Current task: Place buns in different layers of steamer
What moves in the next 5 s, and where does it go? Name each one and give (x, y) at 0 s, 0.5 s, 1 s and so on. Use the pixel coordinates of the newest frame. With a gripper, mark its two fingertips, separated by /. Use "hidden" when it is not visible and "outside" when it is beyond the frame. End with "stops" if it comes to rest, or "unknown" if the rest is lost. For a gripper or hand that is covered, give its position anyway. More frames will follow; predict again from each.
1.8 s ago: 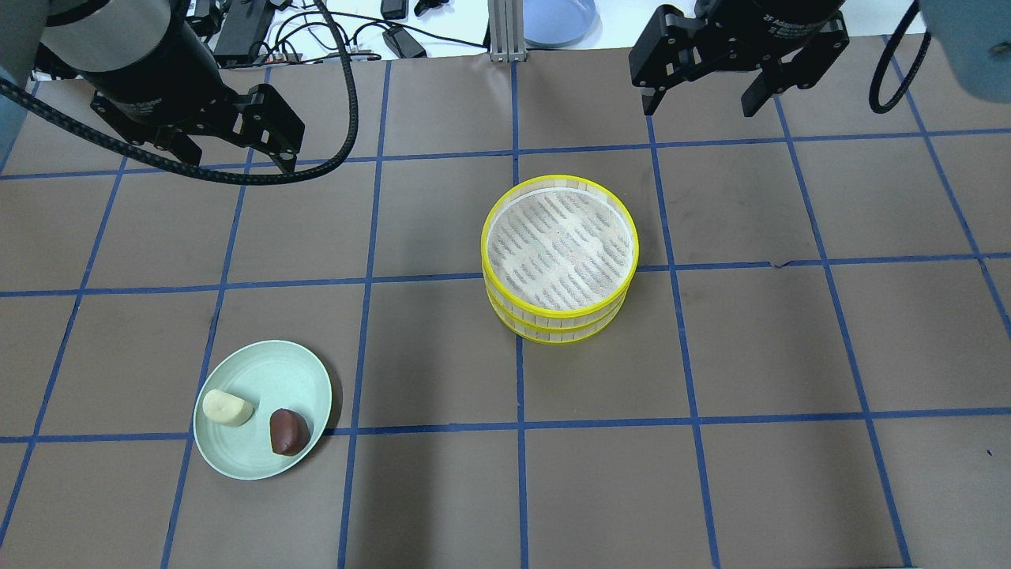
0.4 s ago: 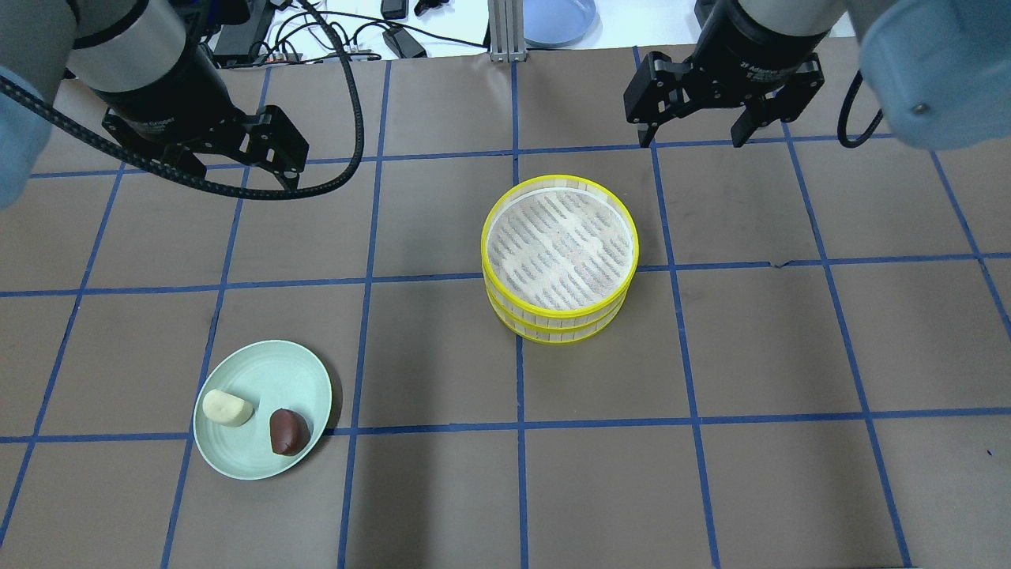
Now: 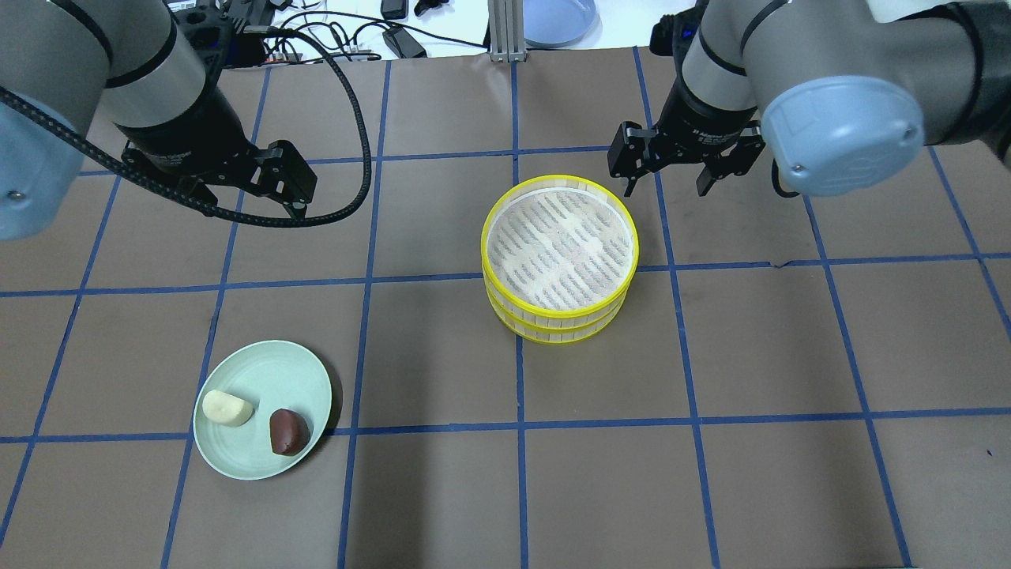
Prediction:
yellow-rimmed steamer layer: (559, 251) (559, 251) (563, 251) (568, 251) (578, 233) (640, 197) (755, 200) (794, 207) (795, 210) stops
robot's left gripper: (217, 210)/(299, 215) (214, 203)/(297, 208) (192, 199)/(277, 201) (179, 210)/(261, 208) (146, 219)/(226, 218) (130, 244)/(205, 246) (136, 252)/(208, 254) (164, 276)/(230, 278) (187, 322)/(247, 322) (186, 366)/(238, 366) (200, 391)/(247, 391)
robot's right gripper: (629, 189)/(698, 190) (623, 230)/(684, 230) (629, 253)/(665, 254) (641, 256)/(647, 256) (656, 236)/(662, 236) (727, 200)/(734, 200) (864, 190)/(872, 190) (897, 195)/(905, 194) (897, 198)/(905, 198) stops

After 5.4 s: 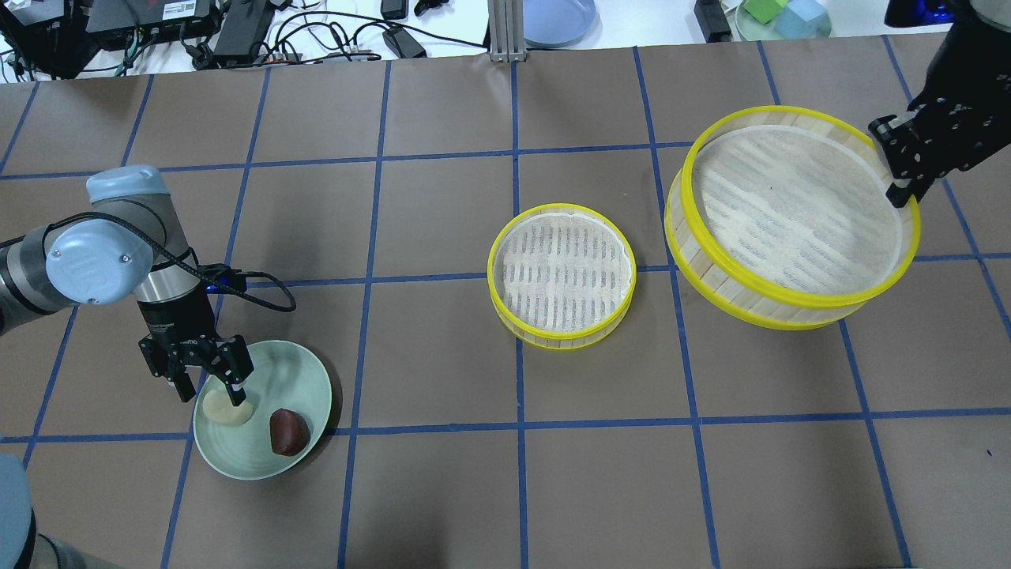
yellow-rimmed steamer layer: (791, 218) (790, 228) (788, 234) (788, 234) (788, 234) (788, 234) (788, 234) (788, 233) (784, 229) (781, 224) (695, 215)
white bun: (226, 408) (232, 409) (238, 410) (237, 363) (293, 303) (365, 250) (462, 241) (519, 246) (522, 250) stops
robot's left gripper: (192, 399)/(239, 402) (212, 405)/(255, 406) (236, 400)/(249, 400) (231, 358)/(238, 357) (261, 280)/(268, 279) (353, 238)/(360, 236) (452, 231)/(457, 228) (516, 237)/(522, 234) (516, 246)/(547, 228) (460, 230)/(512, 199) (352, 243)/(410, 219)
robot's right gripper: (895, 206)/(903, 205) (893, 215)/(900, 214) (892, 221)/(900, 220) (891, 222)/(899, 221) (891, 222)/(899, 221) (891, 222)/(899, 221) (892, 222)/(900, 221) (892, 222)/(900, 221) (892, 222)/(899, 221) (889, 220)/(897, 219) (802, 197)/(809, 197)

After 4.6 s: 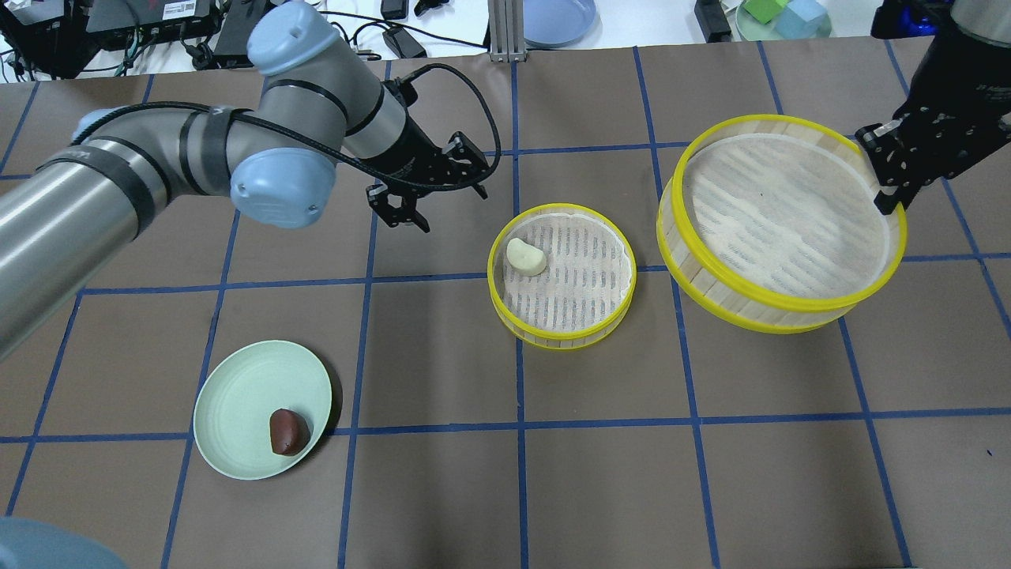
yellow-rimmed steamer layer: (780, 223) (659, 212) (590, 218) (571, 233) (565, 246) (562, 253) (563, 256) stops
brown bun: (288, 431) (288, 431) (288, 431) (288, 431) (288, 431) (288, 431) (287, 432) (285, 432) (280, 423) (250, 373) (286, 299)
robot's left gripper: (429, 227)/(482, 196) (321, 257)/(381, 235) (253, 325)/(314, 301) (256, 389)/(316, 363) (259, 409)/(317, 383) (256, 417)/(310, 391) (264, 426)/(313, 403) (268, 430)/(307, 412) (276, 421)/(286, 417) (252, 381)/(259, 379) (248, 283)/(254, 280)
robot's right gripper: (881, 213)/(889, 213) (756, 196)/(763, 196) (659, 209)/(665, 209) (647, 227)/(652, 227) (641, 238)/(646, 238) (636, 245)/(641, 244) (636, 247)/(641, 247) (639, 249)/(645, 248) (641, 252)/(647, 251) (626, 221)/(662, 218) (626, 154)/(709, 151)

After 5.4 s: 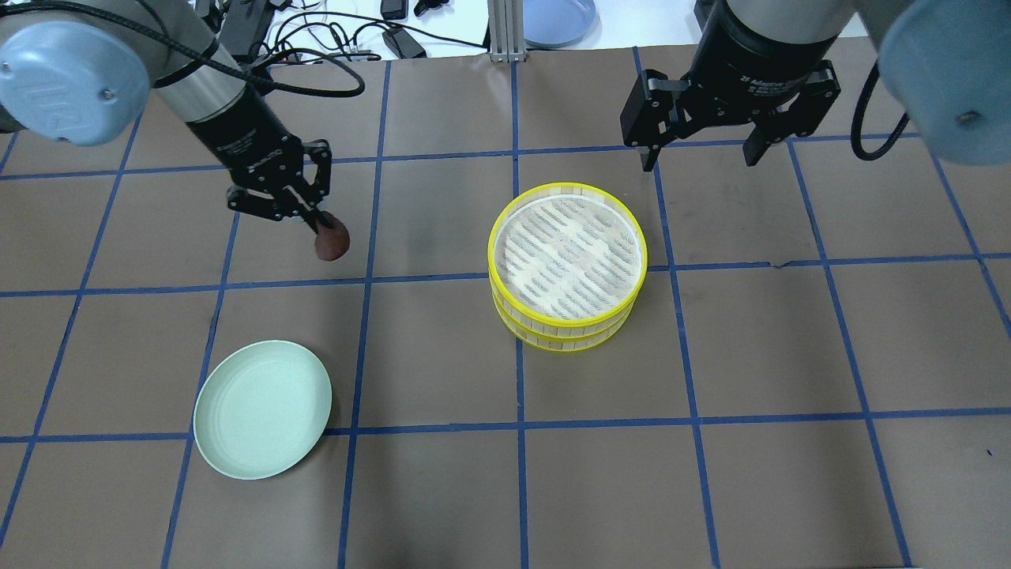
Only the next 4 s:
brown bun: (330, 239) (470, 197) (529, 209) (576, 229) (594, 229) stops
robot's left gripper: (322, 229)/(329, 226) (462, 184)/(467, 179) (550, 204)/(555, 199) (557, 213)/(584, 185) (489, 182)/(538, 135) (363, 148)/(427, 119) (251, 164)/(333, 153) (212, 175)/(303, 170) (210, 176)/(300, 168)
robot's right gripper: (647, 164)/(741, 160) (658, 177)/(756, 173) (656, 182)/(753, 178) (654, 183)/(752, 180) (654, 184)/(751, 180) (652, 183)/(749, 180) (651, 184)/(748, 180) (658, 182)/(756, 178) (662, 182)/(761, 177)

